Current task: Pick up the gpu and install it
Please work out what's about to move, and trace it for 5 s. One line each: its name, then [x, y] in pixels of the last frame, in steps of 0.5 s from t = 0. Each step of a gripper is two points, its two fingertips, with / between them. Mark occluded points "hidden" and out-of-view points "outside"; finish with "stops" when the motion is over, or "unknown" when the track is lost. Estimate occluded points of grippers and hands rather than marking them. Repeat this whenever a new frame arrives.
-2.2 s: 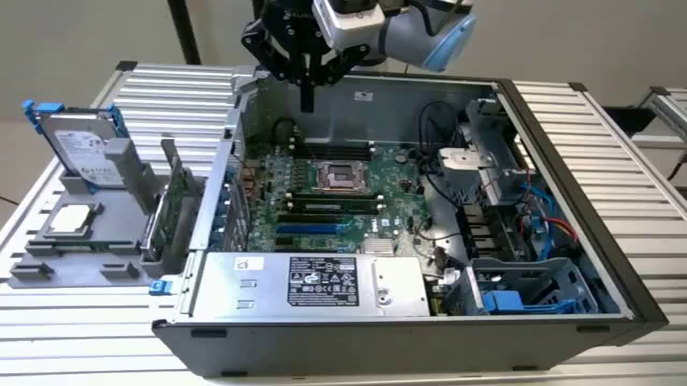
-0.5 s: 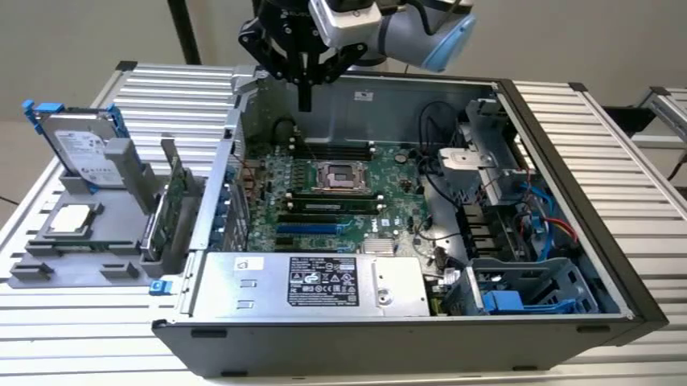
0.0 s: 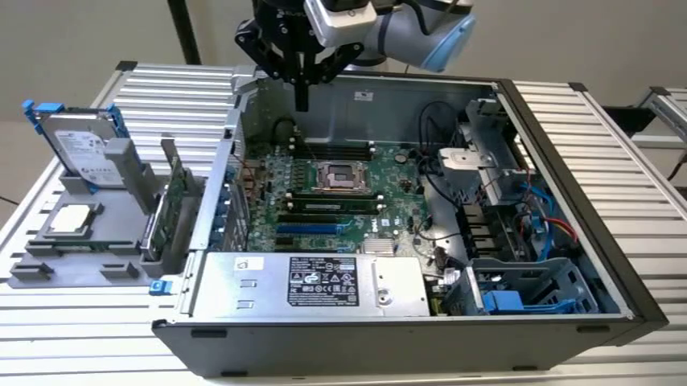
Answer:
gripper: [301, 106]/[301, 106] [300, 106]/[300, 106] [299, 106]/[299, 106] [298, 106]/[298, 106] [295, 106]/[295, 106] [291, 106]/[291, 106] [287, 106]/[287, 106] [282, 105]/[282, 105] [277, 105]/[277, 105] [272, 105]/[272, 105] [268, 105]/[268, 105]

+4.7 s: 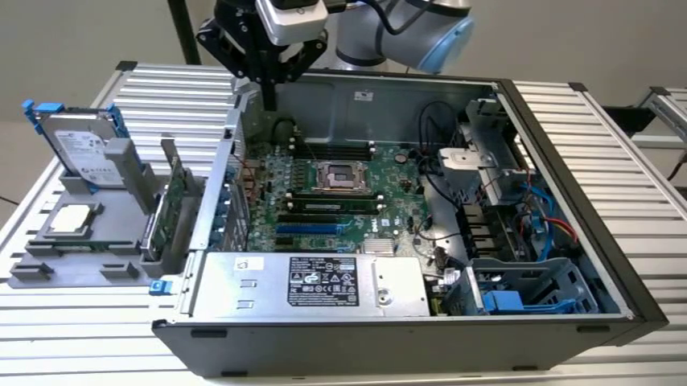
gripper: [271, 105]/[271, 105] [266, 105]/[266, 105] [262, 105]/[262, 105] [258, 105]/[258, 105] [253, 105]/[253, 105] [250, 105]/[250, 105] [246, 105]/[246, 105] [243, 105]/[243, 105] [239, 105]/[239, 105] [236, 105]/[236, 105] [234, 105]/[234, 105]

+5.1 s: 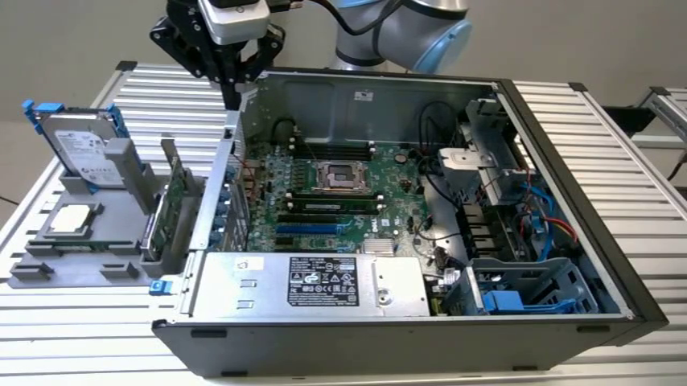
gripper: [233, 105]/[233, 105] [230, 105]/[230, 105] [227, 105]/[227, 105] [225, 105]/[225, 105] [222, 105]/[222, 105] [219, 105]/[219, 105] [215, 105]/[215, 105] [210, 105]/[210, 105] [204, 105]/[204, 105] [199, 105]/[199, 105] [195, 105]/[195, 105]

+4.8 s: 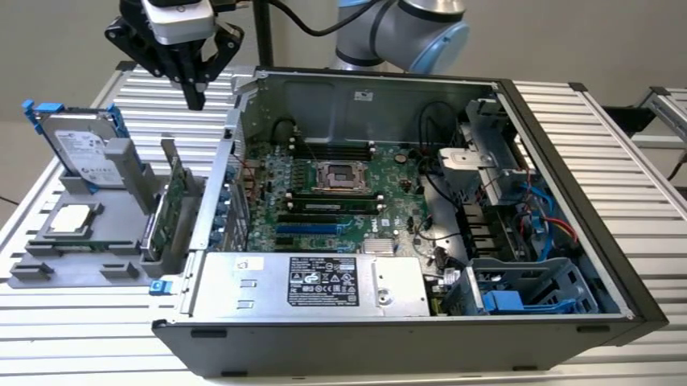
gripper: [196, 105]/[196, 105] [192, 105]/[192, 105] [188, 105]/[188, 105] [184, 105]/[184, 105] [180, 105]/[180, 105] [176, 106]/[176, 106] [170, 106]/[170, 106] [166, 106]/[166, 106] [160, 106]/[160, 106] [154, 105]/[154, 105] [146, 105]/[146, 105]

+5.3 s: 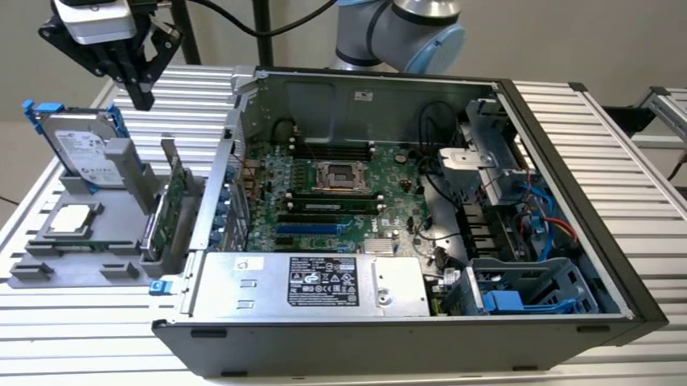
gripper: [142, 105]/[142, 105] [136, 106]/[136, 106] [133, 107]/[133, 107] [131, 107]/[131, 107] [131, 107]/[131, 107] [130, 107]/[130, 107] [166, 101]/[85, 95] [165, 101]/[85, 95] [165, 101]/[85, 95] [165, 103]/[85, 97] [164, 107]/[84, 101]

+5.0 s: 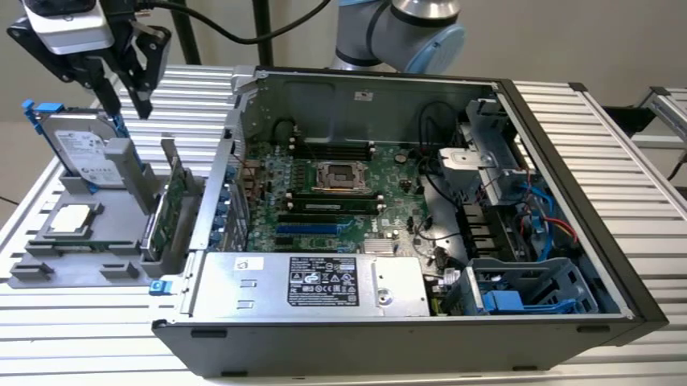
gripper: [164, 107]/[84, 101] [163, 112]/[81, 106] [163, 112]/[81, 106] [163, 113]/[82, 107] [163, 115]/[82, 109] [163, 120]/[82, 114] [163, 125]/[81, 119] [163, 129]/[81, 123] [163, 132]/[82, 127] [164, 135]/[83, 130] [164, 138]/[83, 133]

